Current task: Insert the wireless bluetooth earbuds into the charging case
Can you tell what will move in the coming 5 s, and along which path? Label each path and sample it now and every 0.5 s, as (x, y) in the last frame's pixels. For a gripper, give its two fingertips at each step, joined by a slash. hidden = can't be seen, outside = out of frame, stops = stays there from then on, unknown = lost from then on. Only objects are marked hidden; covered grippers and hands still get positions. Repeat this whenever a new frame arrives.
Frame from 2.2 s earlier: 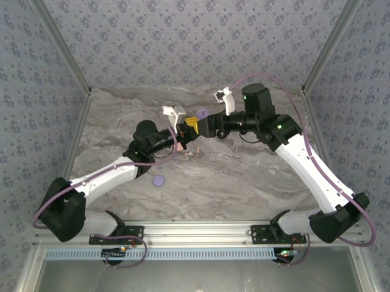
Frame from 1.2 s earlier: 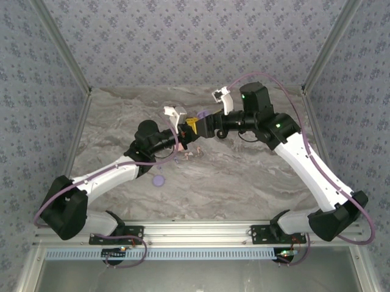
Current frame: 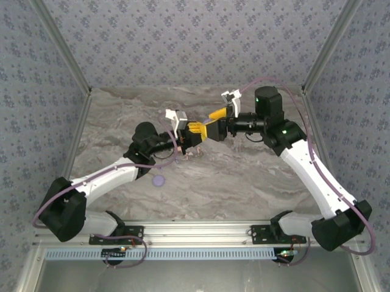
purple charging case: (206, 124) (207, 126) (217, 137) (225, 147) hidden (222, 152) stops
pink charging case: (179, 146) (179, 146) hidden hidden hidden (179, 146) (179, 146) (179, 146) (179, 146) (179, 146) (182, 135)
robot's left gripper: (206, 128)/(207, 130) (207, 129)/(208, 131) (214, 145)/(216, 145) (223, 152)/(224, 152) (218, 153)/(225, 153) (194, 130)/(205, 131) (148, 137)/(163, 133) (136, 141)/(152, 135) (133, 143)/(149, 137) stops
robot's right gripper: (201, 128)/(209, 118) (212, 124)/(229, 116) (252, 118)/(276, 118) (254, 119)/(279, 119) (253, 121)/(278, 122) (235, 124)/(257, 123) (195, 143)/(207, 127) (186, 149)/(184, 130) (181, 153)/(179, 137) (179, 152)/(178, 140) (180, 149)/(179, 141)

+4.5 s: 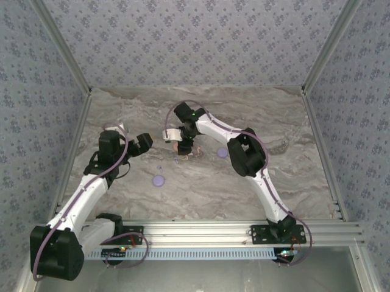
pink charging case: (179, 146) (182, 135) hidden hidden hidden hidden hidden (193, 132) (193, 131) (191, 130) (182, 132)
robot's left gripper: (133, 144)/(149, 137) (134, 144)/(149, 137) (152, 133)/(161, 132) (169, 130)/(176, 132) (174, 130)/(178, 131) (178, 129)/(180, 129) (183, 130)/(184, 131) (191, 133)/(193, 136) (191, 132)/(193, 135) (192, 134)/(194, 137) (179, 136)/(181, 139)
robot's right gripper: (179, 152)/(178, 141) (180, 149)/(180, 140) (185, 129)/(185, 118) (181, 132)/(181, 120) (180, 133)/(179, 121) (179, 134)/(179, 121) (191, 135)/(195, 111) (200, 133)/(209, 112) (197, 130)/(206, 109) (198, 123)/(208, 104) (217, 113)/(234, 102)

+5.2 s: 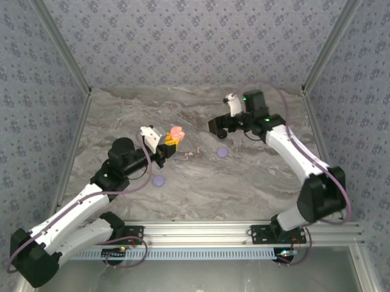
pink charging case: (177, 134) (174, 135) (173, 135) (175, 134) (183, 133) (192, 132) (195, 131) stops
robot's left gripper: (175, 137)/(178, 140) (173, 138)/(175, 141) (172, 138)/(174, 141) (171, 138)/(174, 140) (175, 136)/(178, 139) (191, 137)/(193, 140) (194, 134)/(196, 137) stops
robot's right gripper: (208, 125)/(223, 119) (194, 149)/(203, 146) (195, 148)/(202, 145) (198, 148)/(201, 147) (208, 121)/(211, 121) (206, 116)/(208, 115) (197, 123)/(199, 121) (195, 126)/(197, 124) (195, 127)/(197, 125) (195, 126)/(197, 125) (196, 123)/(198, 122)

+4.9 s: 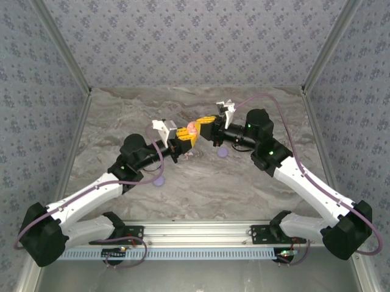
pink charging case: (194, 130) (194, 129) (194, 129) (193, 128) (193, 128) (188, 128) (177, 129) (175, 130) stops
pink earbud: hidden hidden (196, 125) (196, 124) (196, 123) (191, 123) (180, 124) (178, 125) stops
robot's left gripper: (193, 132)/(195, 135) (193, 132)/(195, 135) (193, 132)/(195, 135) (193, 132)/(195, 134) (192, 131)/(194, 134) (187, 131)/(190, 134) (175, 133)/(178, 135) (174, 134)/(177, 136) stops
robot's right gripper: (196, 124)/(197, 122) (198, 122)/(199, 121) (198, 124)/(199, 122) (198, 125)/(199, 124) (198, 127)/(202, 123) (203, 126)/(212, 121) (192, 147)/(202, 145) (183, 154)/(191, 151) (185, 155)/(190, 152) stops

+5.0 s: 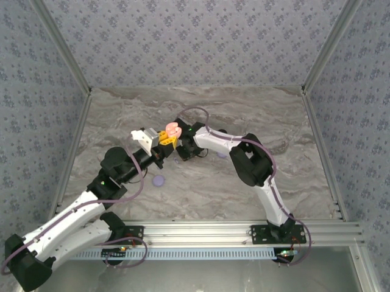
pink charging case: (173, 130) (173, 130) (173, 130) (173, 130) (173, 130) (176, 131) (186, 133) (195, 136) stops
pink earbud: (176, 125) (176, 125) (176, 125) (176, 125) (176, 125) (179, 126) (188, 128) (196, 131) hidden hidden hidden
robot's left gripper: (172, 134)/(175, 137) (172, 134)/(175, 137) (172, 134)/(175, 137) (172, 134)/(175, 137) (172, 134)/(175, 137) (172, 134)/(175, 137) (185, 137)/(187, 139) (194, 139)/(196, 141) stops
robot's right gripper: (186, 157)/(191, 154) (188, 159)/(195, 156) (184, 154)/(191, 150) (187, 156)/(191, 154) (187, 156)/(190, 153) (193, 147)/(196, 146) (212, 119)/(215, 118) (198, 131)/(199, 129) (194, 132)/(195, 131) (195, 133)/(196, 132) (192, 136)/(197, 129)

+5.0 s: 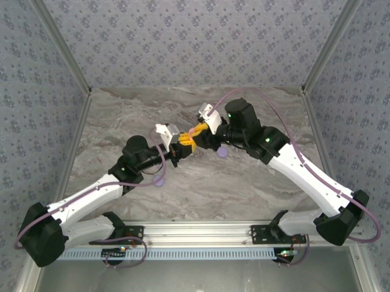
pink charging case: (195, 136) (195, 134) (195, 134) (196, 135) (198, 135) (204, 134) (208, 136) stops
robot's left gripper: (194, 138)/(196, 141) (195, 137)/(196, 140) (195, 137)/(196, 140) (195, 137)/(196, 140) (195, 136)/(197, 139) (201, 132)/(203, 133) (208, 137)/(210, 137) (201, 137)/(210, 137) (179, 125)/(191, 127) (135, 126)/(152, 122) (120, 139)/(136, 130)
robot's right gripper: (192, 136)/(196, 129) (199, 124)/(212, 110) (189, 137)/(197, 126) (192, 142)/(198, 129) (204, 135)/(217, 122) (222, 127)/(239, 120) (224, 129)/(242, 122) (225, 130)/(244, 124) (205, 156)/(220, 141) (181, 189)/(187, 168) (155, 191)/(152, 169)

